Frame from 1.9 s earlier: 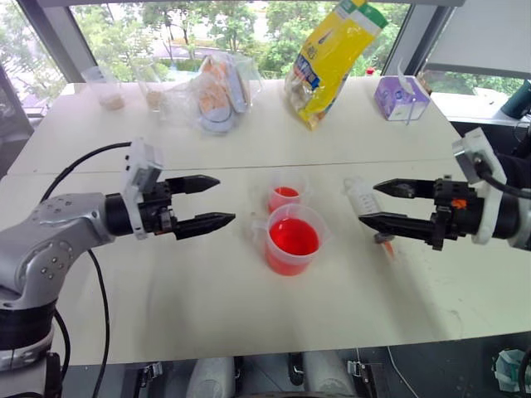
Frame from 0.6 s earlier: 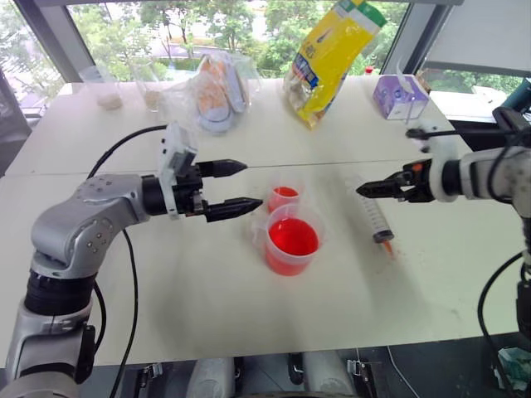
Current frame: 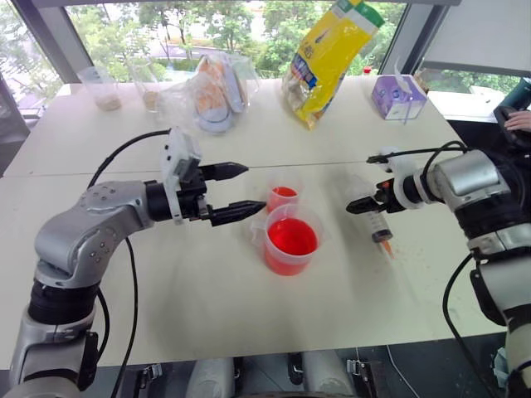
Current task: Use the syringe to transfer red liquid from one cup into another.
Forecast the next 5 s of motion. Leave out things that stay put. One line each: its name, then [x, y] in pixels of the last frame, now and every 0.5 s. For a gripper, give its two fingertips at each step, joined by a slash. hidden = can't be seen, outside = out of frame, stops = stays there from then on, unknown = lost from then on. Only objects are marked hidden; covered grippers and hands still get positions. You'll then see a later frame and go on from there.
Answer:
clear syringe with orange tip: [368, 211] [377, 211] [342, 204] [308, 197] [293, 201] [291, 205] [289, 207] [293, 206] [296, 204] [299, 200] [300, 193]
left gripper: [249, 168]/[267, 204] [249, 166]/[267, 201] [257, 154]/[273, 190] [265, 142]/[279, 178] [261, 141]/[272, 177] [266, 138]/[276, 176] [285, 135]/[295, 173] [299, 152]/[303, 165] [307, 151]/[309, 157] [309, 145]/[312, 151] [302, 139]/[306, 150]
right gripper: [346, 209]/[363, 203] [353, 207]/[366, 201] [320, 200]/[339, 190] [288, 193]/[311, 178] [273, 199]/[298, 181] [272, 203]/[296, 185] [271, 206]/[294, 187] [274, 203]/[297, 186] [277, 201]/[301, 184] stops

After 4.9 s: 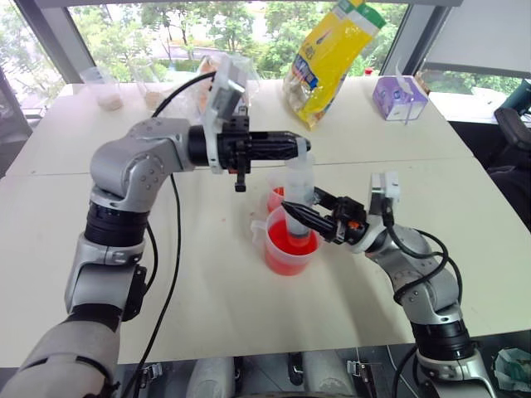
clear syringe with orange tip: [300, 197] [302, 177] [311, 113] [299, 119] [291, 139] [289, 144] stops
left gripper: [309, 141]/[311, 148] [275, 133]/[284, 159] [246, 128]/[259, 162] [251, 117]/[265, 153] [278, 94]/[294, 130] [294, 87]/[312, 118] [297, 93]/[308, 108] [298, 101]/[302, 106] [296, 106]/[300, 111] [296, 101]/[307, 120] [285, 91]/[303, 124]
right gripper: [280, 202]/[304, 185] [282, 185]/[308, 169] [289, 117]/[319, 106] [280, 122]/[304, 111] [273, 141]/[295, 129] [271, 146]/[293, 133] [271, 147]/[293, 135] [270, 148]/[292, 136] [271, 145]/[294, 133] [273, 143]/[295, 130] [273, 141]/[295, 128]

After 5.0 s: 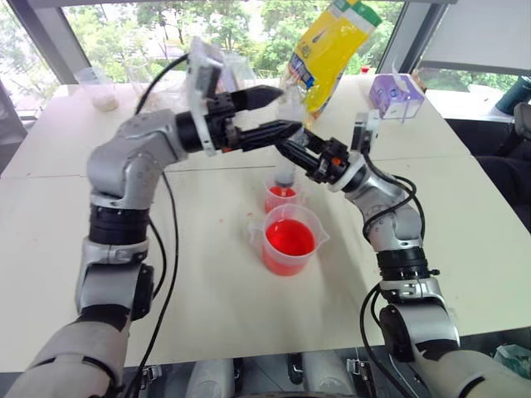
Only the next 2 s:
clear syringe with orange tip: [289, 144] [309, 90] [356, 168] [382, 216] [382, 216]
left gripper: [285, 91]/[303, 124] [246, 108]/[266, 137] [247, 133]/[266, 164] [247, 151]/[265, 183] [240, 167]/[255, 200]
right gripper: [273, 141]/[295, 128] [291, 81]/[316, 73] [337, 159]/[354, 153] [358, 207]/[382, 201] [363, 202]/[383, 181]

